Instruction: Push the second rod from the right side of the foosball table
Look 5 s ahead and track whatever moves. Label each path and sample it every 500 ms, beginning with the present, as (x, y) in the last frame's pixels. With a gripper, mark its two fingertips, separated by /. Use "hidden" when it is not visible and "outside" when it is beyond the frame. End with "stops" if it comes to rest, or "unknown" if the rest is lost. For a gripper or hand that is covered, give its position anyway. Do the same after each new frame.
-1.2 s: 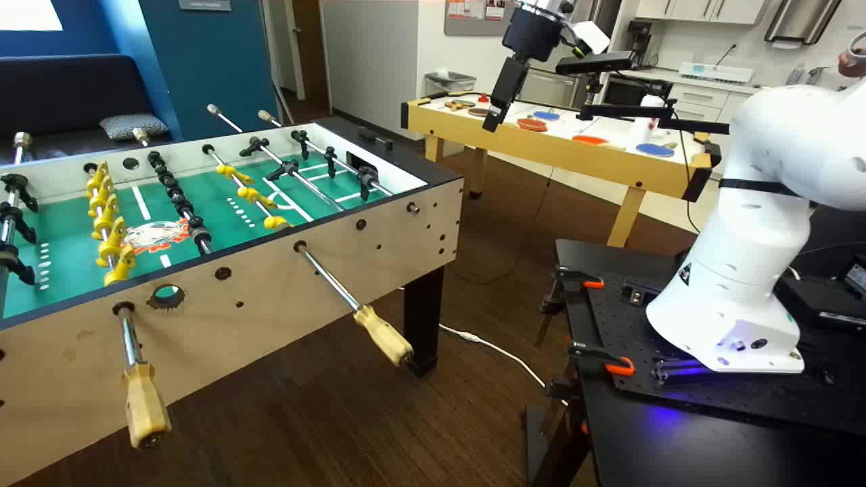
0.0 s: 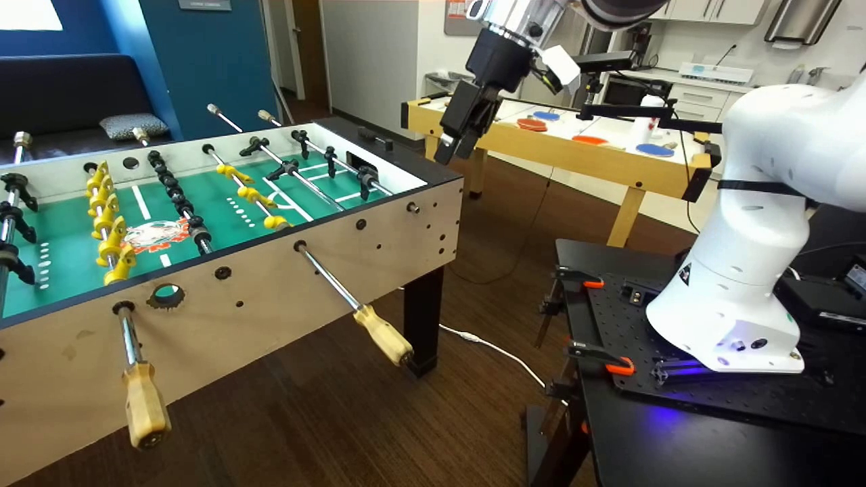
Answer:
gripper: (458, 156)/(439, 161) (400, 224)/(365, 232) (368, 254)/(324, 264) (359, 264)/(308, 271) (299, 297)/(231, 303) (252, 339)/(176, 348) (222, 365)/(139, 378) (226, 372)/(145, 386) (221, 387)/(143, 401) (187, 401)/(123, 411) (166, 401)/(132, 406)

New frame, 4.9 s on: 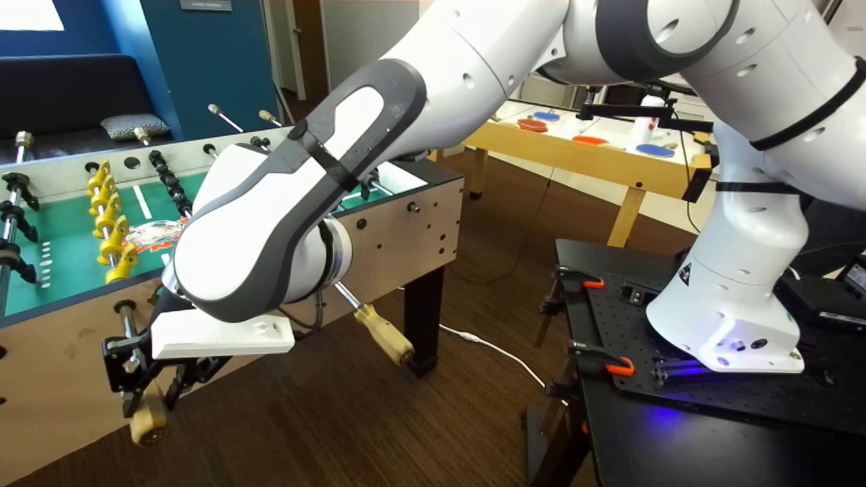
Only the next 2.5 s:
foosball rod with yellow players and wooden handle: (124, 306) (123, 299) (120, 283) (117, 270) stops
gripper: (166, 402)/(132, 407) (165, 396)/(132, 401) (159, 375)/(128, 377) (153, 354)/(123, 355) (158, 348)/(111, 348) (140, 290)/(55, 280)

